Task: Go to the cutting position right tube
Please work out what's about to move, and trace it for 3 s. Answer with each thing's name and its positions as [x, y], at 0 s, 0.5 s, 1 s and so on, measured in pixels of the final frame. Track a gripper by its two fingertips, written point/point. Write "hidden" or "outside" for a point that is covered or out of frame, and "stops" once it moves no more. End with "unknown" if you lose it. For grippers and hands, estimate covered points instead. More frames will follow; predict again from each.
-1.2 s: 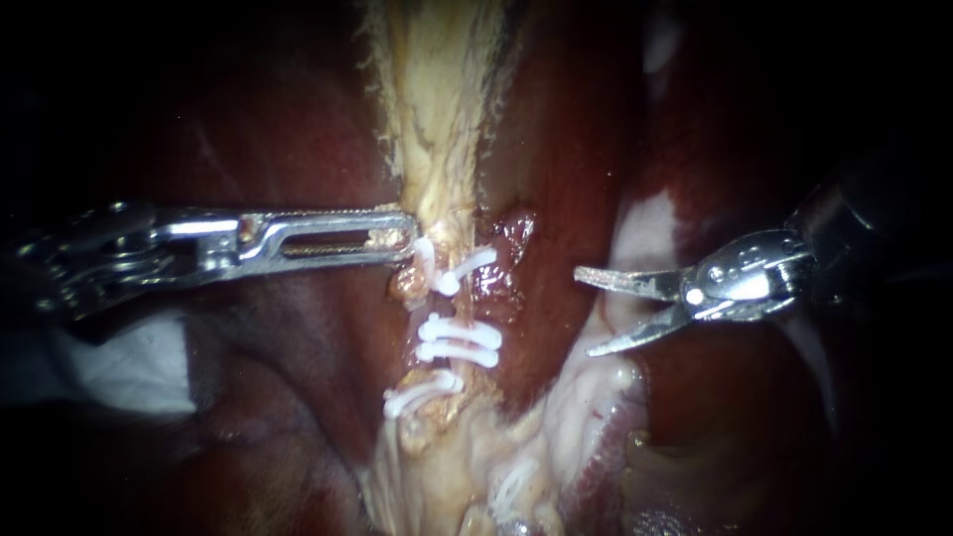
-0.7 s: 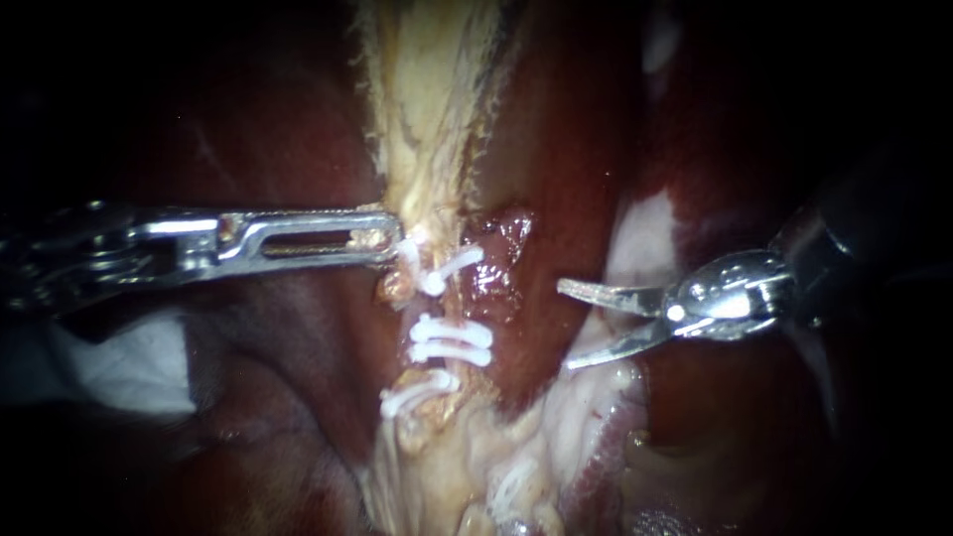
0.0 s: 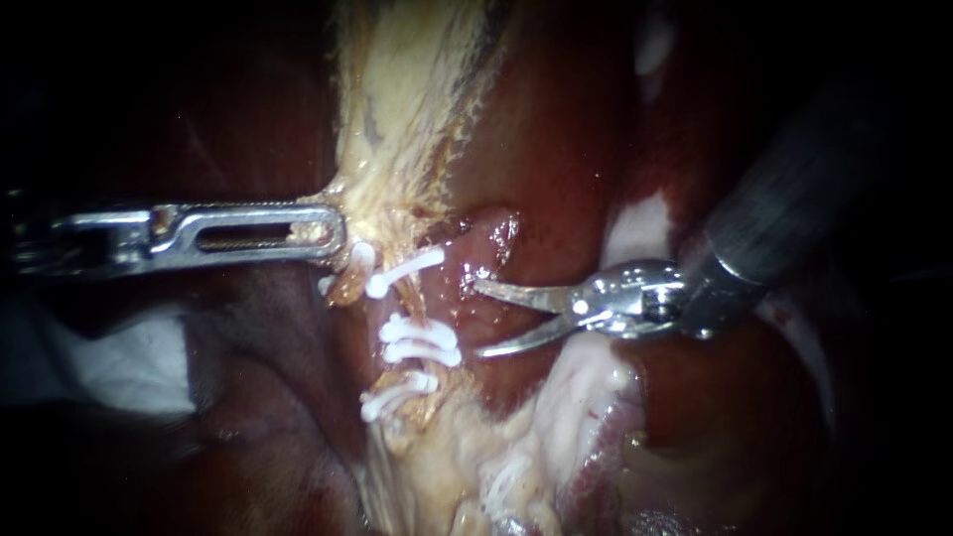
right gripper: [475, 284]/[475, 353] [427, 286]/[425, 349] [407, 298]/[404, 358] [386, 306]/[387, 368] [357, 309]/[365, 373] [341, 307]/[350, 371] [338, 303]/[347, 365]

